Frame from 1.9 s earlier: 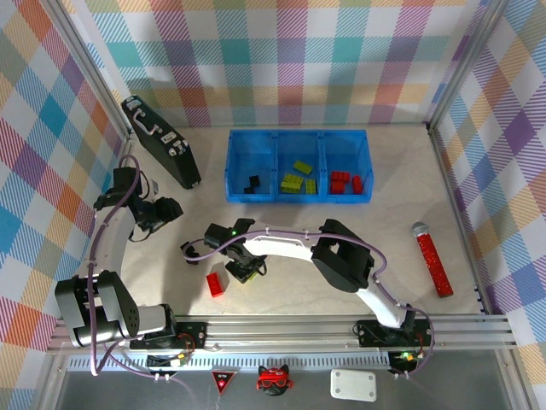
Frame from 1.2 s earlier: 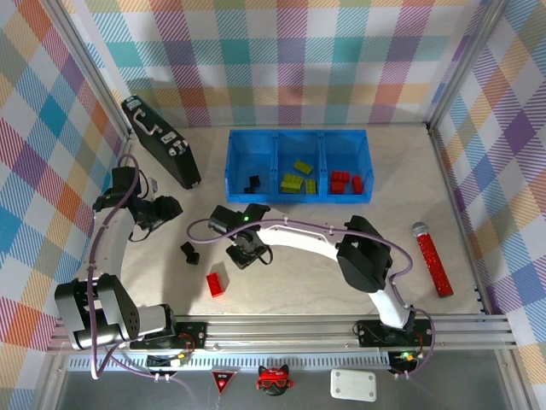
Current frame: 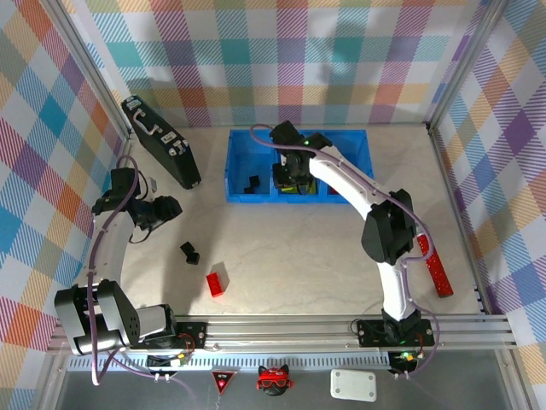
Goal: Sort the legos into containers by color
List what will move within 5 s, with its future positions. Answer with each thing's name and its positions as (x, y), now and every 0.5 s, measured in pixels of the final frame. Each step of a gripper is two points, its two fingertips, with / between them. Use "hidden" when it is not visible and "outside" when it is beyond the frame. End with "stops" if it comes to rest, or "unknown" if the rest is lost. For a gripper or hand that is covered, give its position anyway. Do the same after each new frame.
red lego brick: (215, 284) (215, 284) (215, 284) (215, 284) (215, 284) (215, 284) (215, 284) (215, 284) (216, 284) (220, 280) (231, 266)
robot's left gripper: (165, 218)/(177, 211) (164, 217)/(176, 210) (163, 217)/(175, 210) (162, 218)/(174, 210) (161, 217)/(174, 210) (179, 224)/(193, 218) (196, 253)/(212, 248) (205, 278)/(221, 273) (209, 279)/(222, 276) (213, 279)/(222, 276) (225, 261)/(233, 259)
robot's right gripper: (280, 185)/(291, 183) (284, 172)/(294, 171) (287, 167)/(296, 168) (285, 162)/(295, 162) (284, 159)/(298, 160) (293, 154)/(309, 155) (309, 191)/(325, 191) (319, 205)/(336, 205) (321, 205)/(337, 205) (323, 208)/(340, 209) (322, 218)/(338, 218)

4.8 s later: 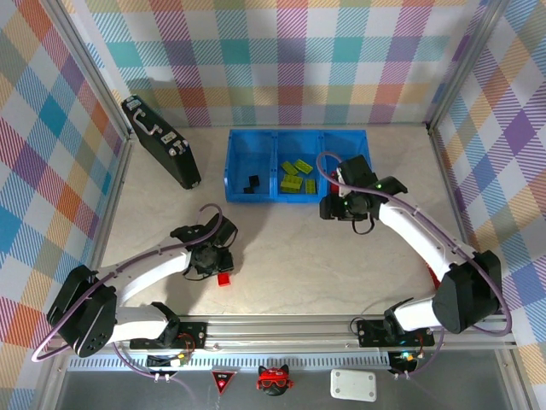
red lego brick: (223, 275) (254, 244) (283, 218) (291, 214) (292, 214) (293, 214) (305, 202) (329, 173) (333, 162) stops
robot's left gripper: (218, 269)/(227, 267) (250, 237)/(257, 234) (283, 209)/(289, 205) (289, 208)/(295, 204) (290, 211)/(296, 206) (288, 211)/(296, 205) (266, 208)/(279, 201) (211, 217)/(224, 207) (192, 231)/(205, 221) (189, 235)/(203, 225) (183, 239)/(197, 230)
robot's right gripper: (324, 212)/(341, 213) (309, 229)/(322, 230) (294, 226)/(304, 227) (290, 224)/(297, 226) (291, 222)/(299, 223) (293, 218)/(298, 218) (304, 208)/(310, 208) (337, 174)/(343, 176) (331, 162)/(336, 164) (328, 165)/(337, 167) (334, 151)/(345, 154)

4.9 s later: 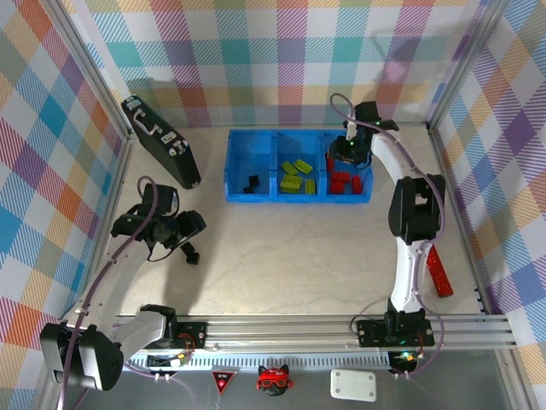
black lego brick: (187, 249) (187, 249) (187, 249) (187, 249) (187, 248) (190, 238) (202, 218) (221, 197) (240, 175) (239, 180) (238, 184)
robot's left gripper: (185, 236)/(200, 226) (178, 253)/(193, 243) (181, 254)/(196, 245) (180, 252)/(191, 245) (181, 251)/(191, 245) (185, 241)/(193, 237) (195, 209)/(203, 205) (225, 179)/(234, 177) (242, 171)/(250, 170) (240, 180)/(248, 179) (238, 183)/(249, 183)
robot's right gripper: (331, 157)/(341, 159) (339, 161)/(350, 164) (342, 172)/(353, 175) (344, 179)/(356, 181) (347, 178)/(359, 180) (350, 186)/(362, 188) (352, 206)/(364, 208) stops

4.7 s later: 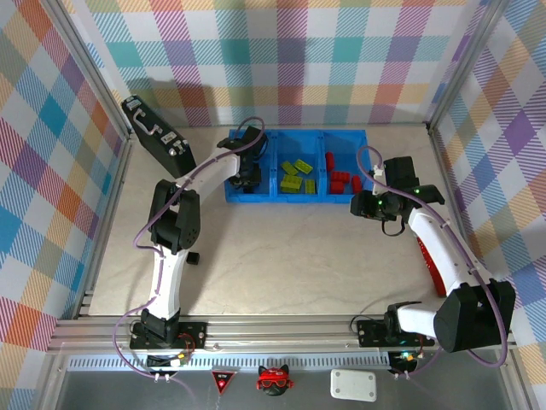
black lego brick: (193, 258) (193, 258) (193, 258) (193, 258) (193, 258) (196, 258) (198, 257) (204, 254) (221, 227) (243, 190) (254, 177)
robot's left gripper: (239, 181)/(248, 181) (238, 184)/(250, 183) (234, 180)/(247, 179) (213, 210)/(230, 208) (185, 244)/(208, 237) (188, 256)/(209, 248) (194, 258)/(205, 253) (196, 257)/(204, 254) (213, 232)/(221, 230) (238, 190)/(246, 188) (257, 176)/(264, 174)

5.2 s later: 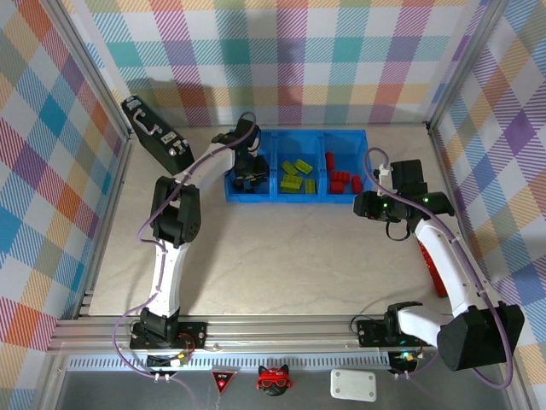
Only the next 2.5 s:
robot's left gripper: (258, 178)/(265, 176) (255, 177)/(268, 174) (235, 164)/(259, 160) (178, 208)/(208, 206) (163, 209)/(193, 205) (174, 206)/(202, 204)
robot's right gripper: (357, 206)/(368, 208) (357, 207)/(371, 209) (355, 201)/(384, 207) (362, 205)/(391, 209) (364, 198)/(393, 201) (361, 196)/(389, 197)

